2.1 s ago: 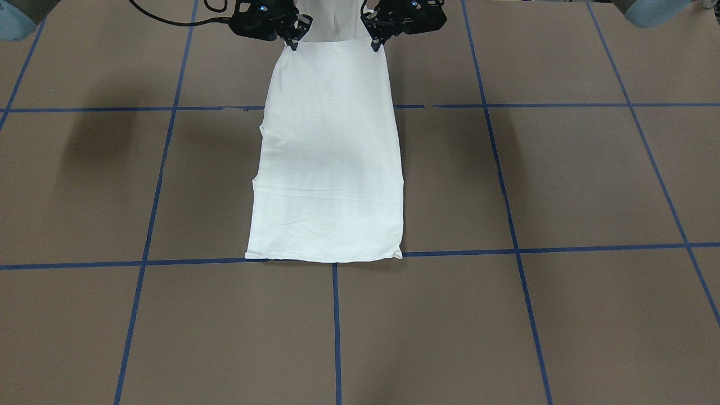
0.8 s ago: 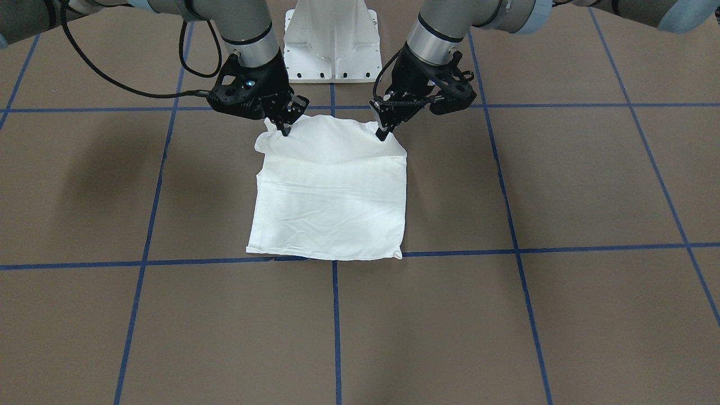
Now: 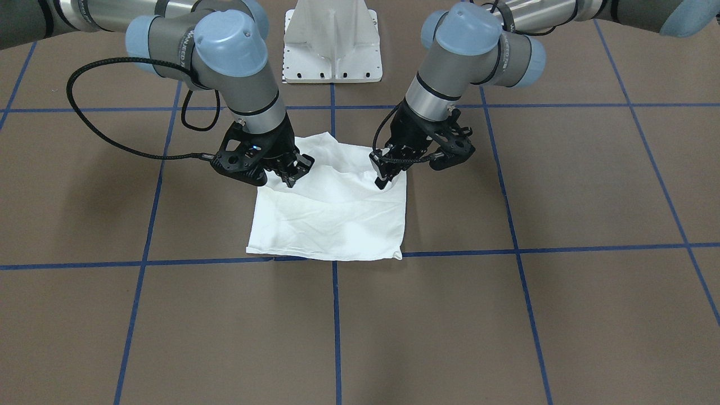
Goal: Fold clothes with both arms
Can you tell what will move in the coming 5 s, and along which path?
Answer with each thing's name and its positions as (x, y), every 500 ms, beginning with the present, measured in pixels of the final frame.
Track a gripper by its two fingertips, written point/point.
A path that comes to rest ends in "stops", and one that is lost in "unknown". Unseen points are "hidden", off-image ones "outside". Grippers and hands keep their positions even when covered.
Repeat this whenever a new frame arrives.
white t-shirt: (328, 202) (333, 212) stops
robot's left gripper: (381, 188)/(380, 189) (388, 210)/(386, 210) (391, 220)/(386, 222) (414, 216)/(383, 230) (449, 201)/(416, 211) (491, 171)/(456, 177) (496, 170)/(461, 176) (499, 170)/(464, 177) (501, 171)/(466, 178) (501, 173)/(466, 180) (503, 176)/(468, 184)
robot's right gripper: (291, 185)/(291, 184) (289, 201)/(289, 201) (295, 212)/(288, 209) (304, 221)/(267, 207) (335, 174)/(294, 170) (359, 148)/(321, 156) (356, 148)/(326, 161) (350, 152)/(328, 163) (350, 152)/(331, 162) (348, 155)/(334, 162) (341, 160)/(340, 160)

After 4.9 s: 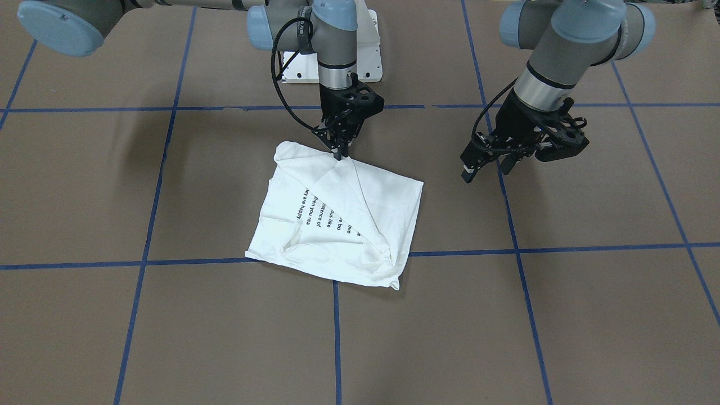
robot's left gripper: (502, 175)/(467, 182) (508, 180)/(473, 188) (510, 182)/(475, 190) (510, 182)/(475, 190) (509, 182)/(474, 190) (506, 183)/(470, 190) (497, 182)/(461, 190) (493, 182)/(456, 190) (493, 184)/(456, 191) (537, 190)/(496, 192) (669, 192)/(619, 189)
robot's right gripper: (342, 159)/(340, 160) (348, 158)/(338, 162) (354, 155)/(337, 164) (352, 159)/(342, 164) (346, 164)/(345, 164) (327, 185)/(327, 186) (280, 222)/(280, 222) (250, 242)/(248, 243) (247, 246)/(216, 260) (148, 262)/(95, 286) outside

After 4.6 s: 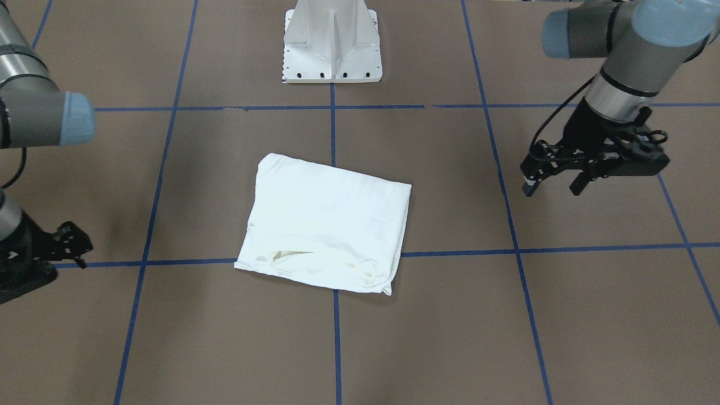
robot's left gripper: (565, 193)/(521, 194) (696, 187)/(645, 182) outside outside outside outside stops
robot's right gripper: (105, 265)/(48, 291) outside outside outside outside outside outside outside stops

